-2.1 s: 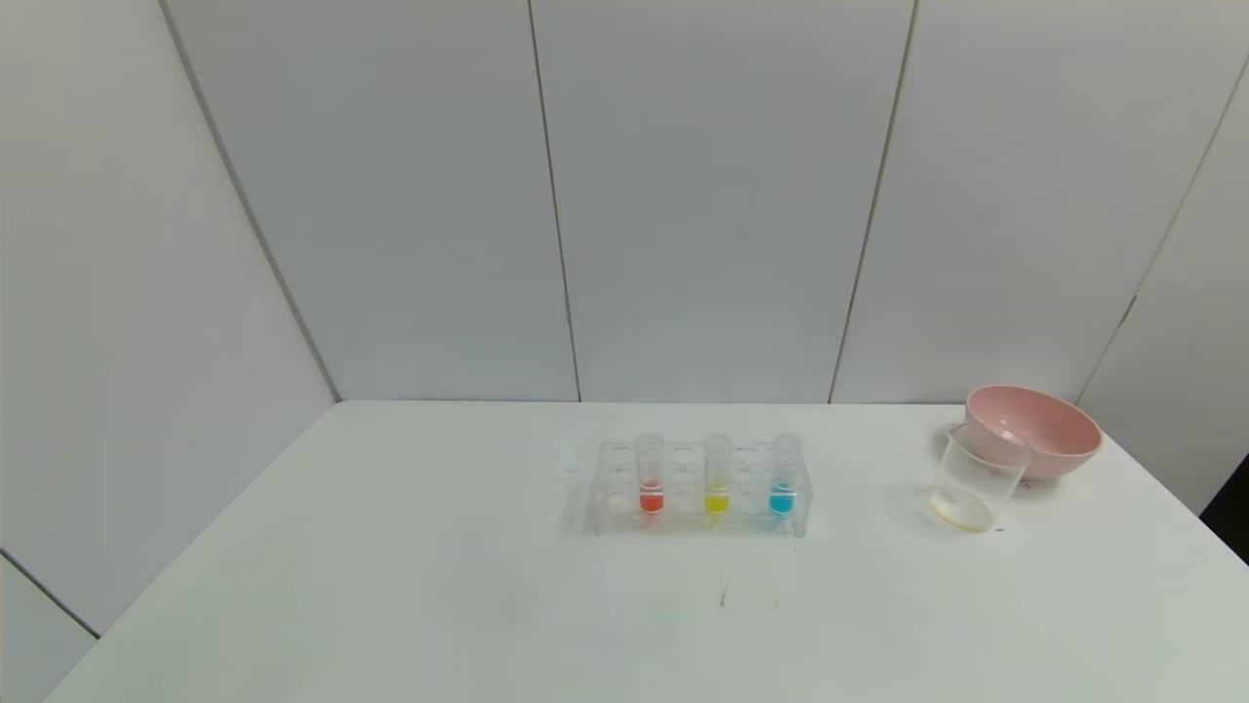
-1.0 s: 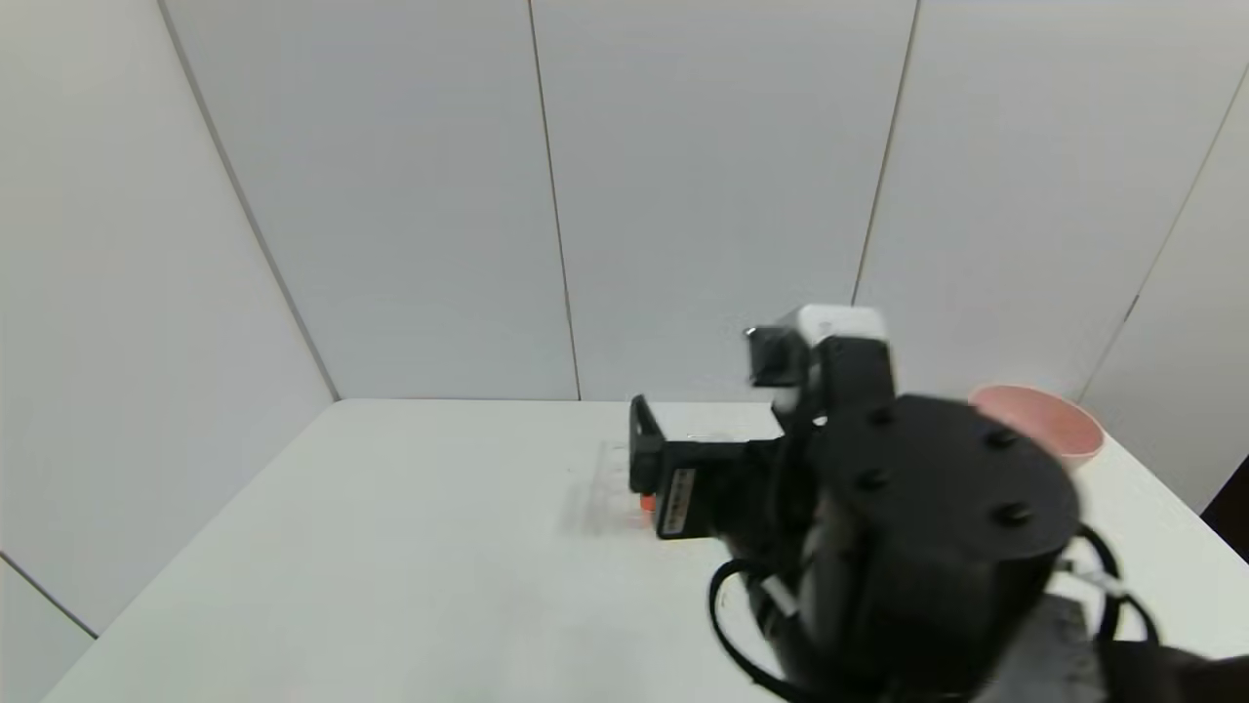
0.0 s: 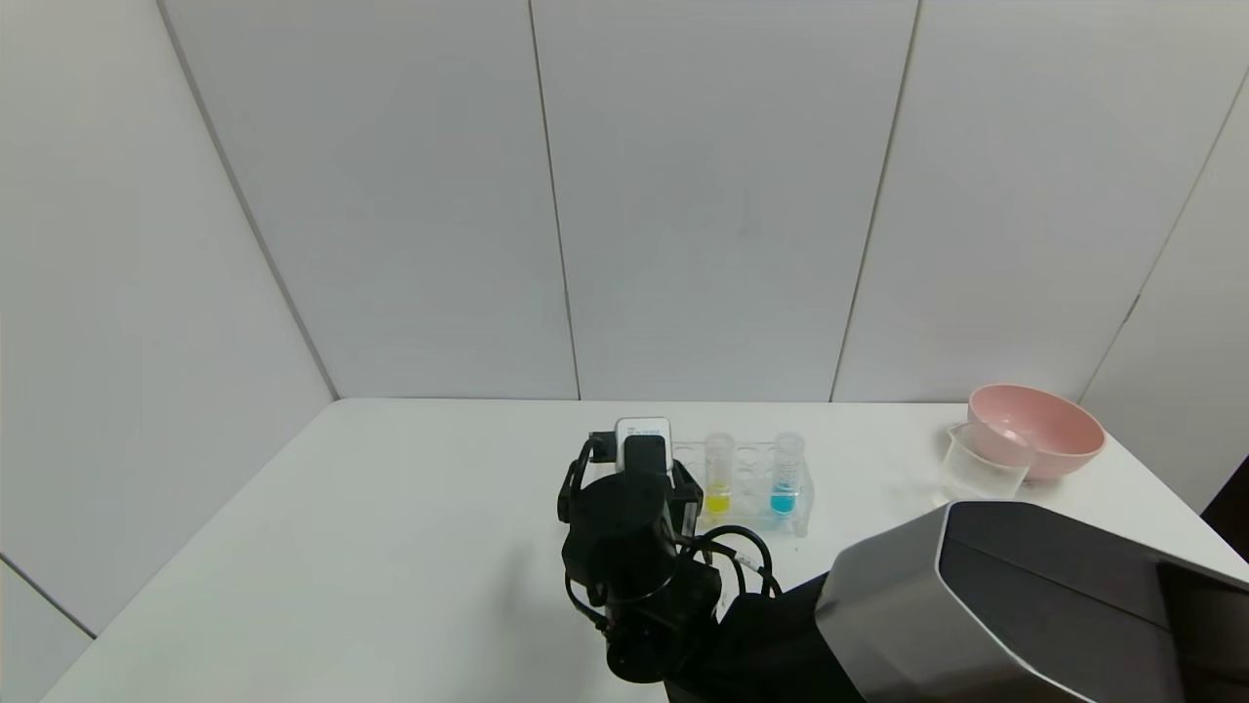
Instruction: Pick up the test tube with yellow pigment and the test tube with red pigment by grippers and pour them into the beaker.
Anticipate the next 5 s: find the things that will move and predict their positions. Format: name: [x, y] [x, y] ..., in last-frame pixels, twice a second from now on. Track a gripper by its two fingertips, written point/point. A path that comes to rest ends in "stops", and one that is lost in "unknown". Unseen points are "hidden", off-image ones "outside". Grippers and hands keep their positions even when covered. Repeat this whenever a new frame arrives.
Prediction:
test tube with red pigment: hidden hidden hidden hidden hidden [685, 340] [817, 300] [1000, 297] [1093, 304] [1118, 295] [1098, 322]
robot's right gripper: [584, 463]/[675, 463] [603, 451]/[686, 451] [632, 451]/[663, 451] [637, 449]/[662, 449] [635, 419]/[660, 418] [640, 334]/[669, 335] [800, 258]/[827, 261] [984, 271]/[1008, 273] [1100, 282]/[1124, 275] [1084, 281]/[1109, 266] [1058, 319]/[1078, 298]

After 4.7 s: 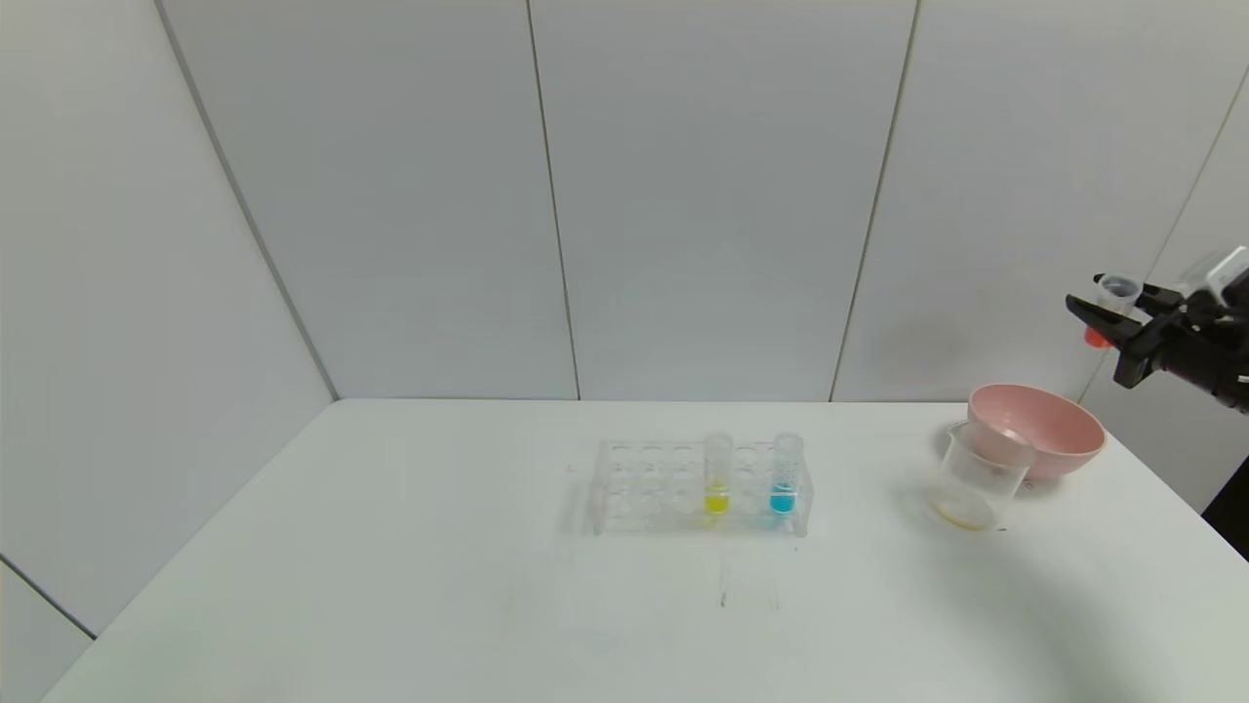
test tube with red pigment: [1108, 311] [1090, 331] [1077, 351] [1065, 363] [1062, 369] [1060, 368] [1062, 365] [1068, 361] [1073, 357] [1076, 354] [1079, 340]
robot's right gripper: [1069, 301]/[1092, 284] [1048, 336]/[1066, 313] [1037, 357]/[1053, 333] [1029, 366]/[1043, 342] [1031, 368]/[1044, 344] [1025, 368]/[1037, 344] [1026, 369]/[1036, 345] [1027, 373]/[1037, 350] [1034, 366]/[1043, 343] [1037, 359]/[1046, 337] [1033, 349]/[1045, 326]

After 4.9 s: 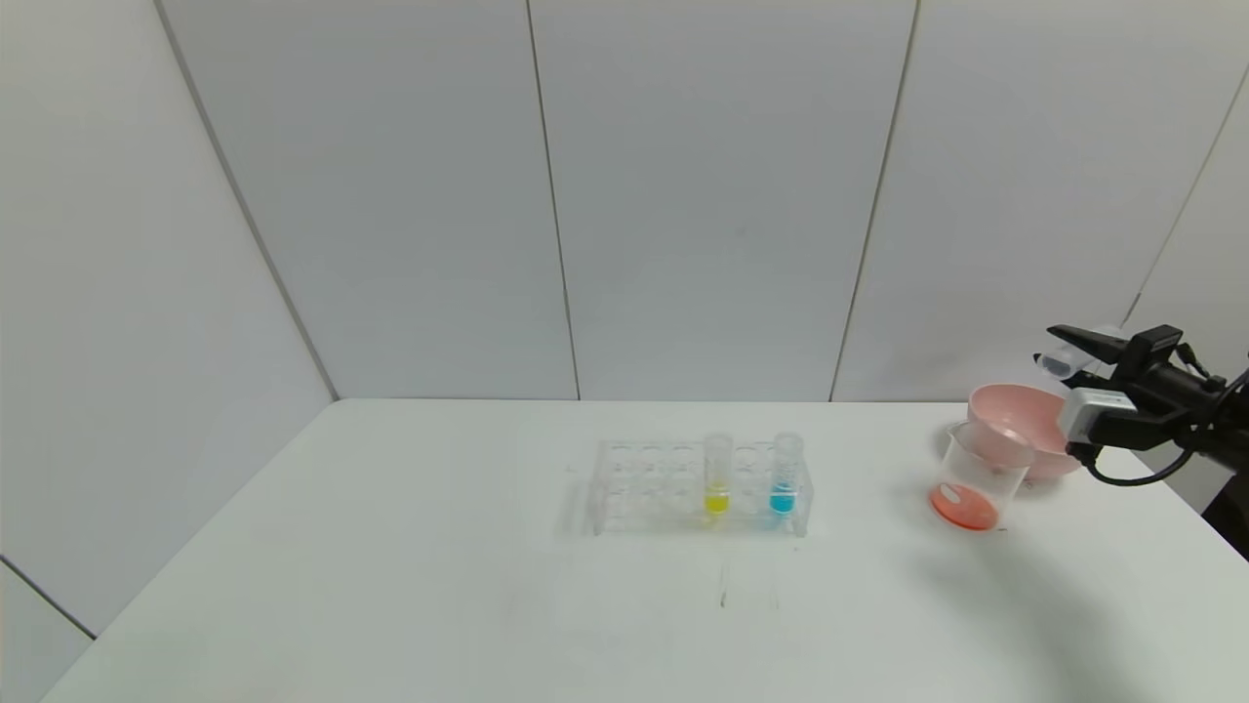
test tube with red pigment: [1079, 350] [1077, 313] [1045, 378] [1023, 427] stops
robot's right gripper: [1038, 357]/[1048, 334] [1031, 318]/[1053, 302] [1047, 367]/[1072, 363] [1024, 388]/[1081, 380] [968, 295]/[1046, 293] [837, 280]/[945, 286] [735, 426]/[842, 428] [692, 492]/[792, 489] [674, 494]/[765, 491] [681, 473]/[765, 472] [696, 472]/[756, 470]

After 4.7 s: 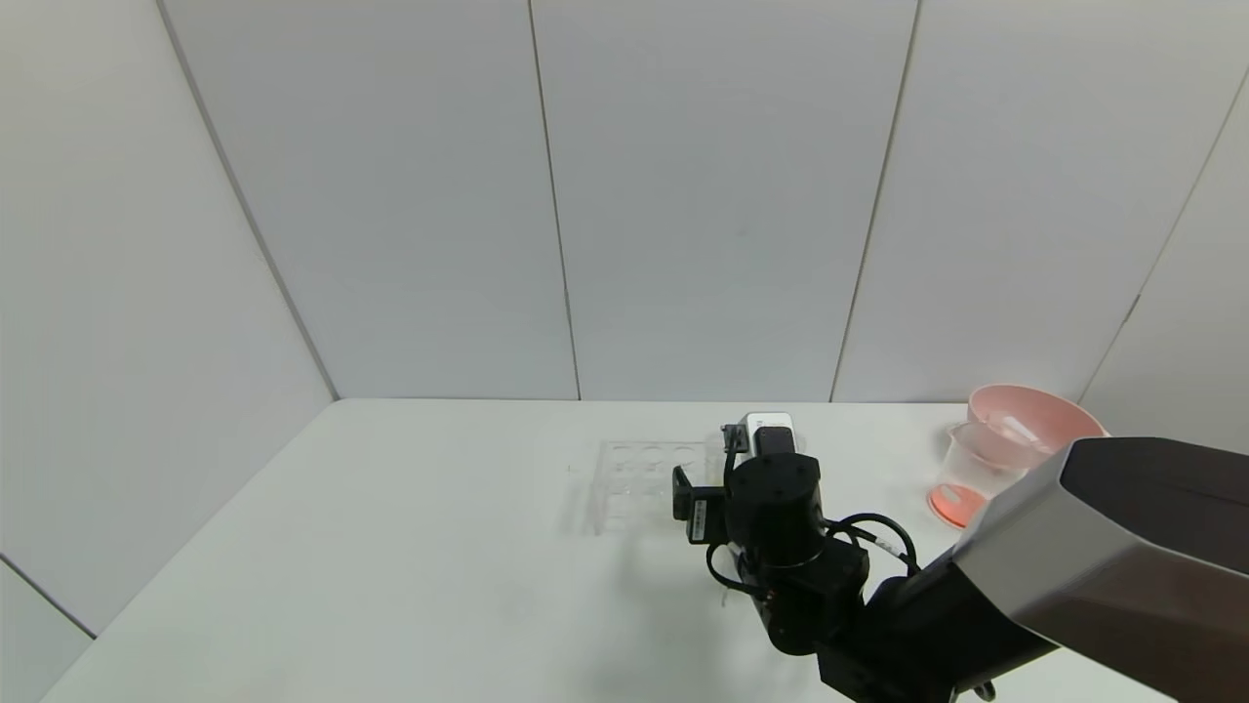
test tube with yellow pigment: [718, 478] [719, 475] [720, 471] [724, 451] [778, 371] [924, 290] [1061, 291] [1094, 319] [1064, 351] [1058, 359] [1052, 367]
robot's right gripper: [684, 470]/[766, 470] [705, 472]/[749, 470] [716, 468]/[737, 468] [719, 445]/[742, 443] [738, 364]/[762, 363] [912, 286]/[935, 283] [1082, 294]/[1106, 287] [1080, 327]/[1101, 312] [1052, 366]/[1068, 347] [1046, 371]/[1059, 351] [1048, 374]/[1058, 354]

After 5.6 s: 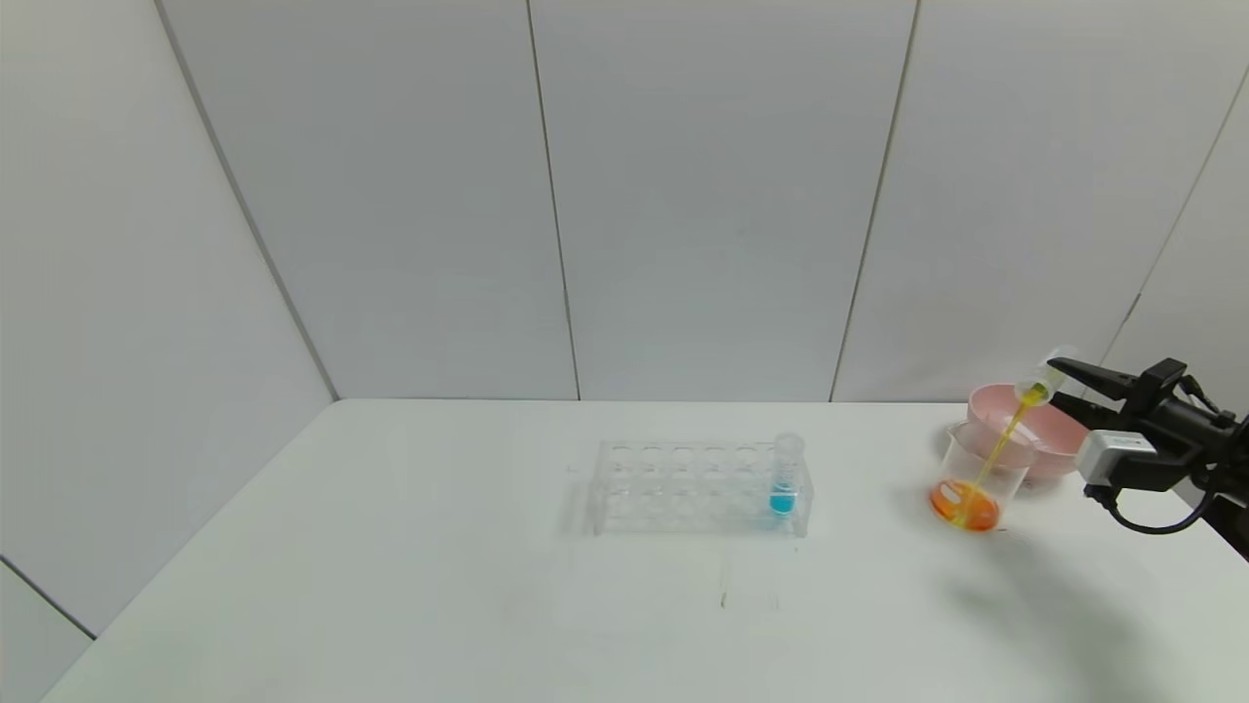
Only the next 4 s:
test tube with yellow pigment: [1048, 377] [1057, 366] [1066, 349] [1075, 330] [1061, 346] [1026, 390] [1001, 422] stops
robot's right gripper: [1043, 387]/[1052, 367] [1051, 381]/[1058, 362] [1059, 367]/[1067, 348] [1063, 293]/[1087, 280] [1046, 364]/[1072, 360] [1037, 345]/[1102, 335] [1176, 276]/outside outside outside

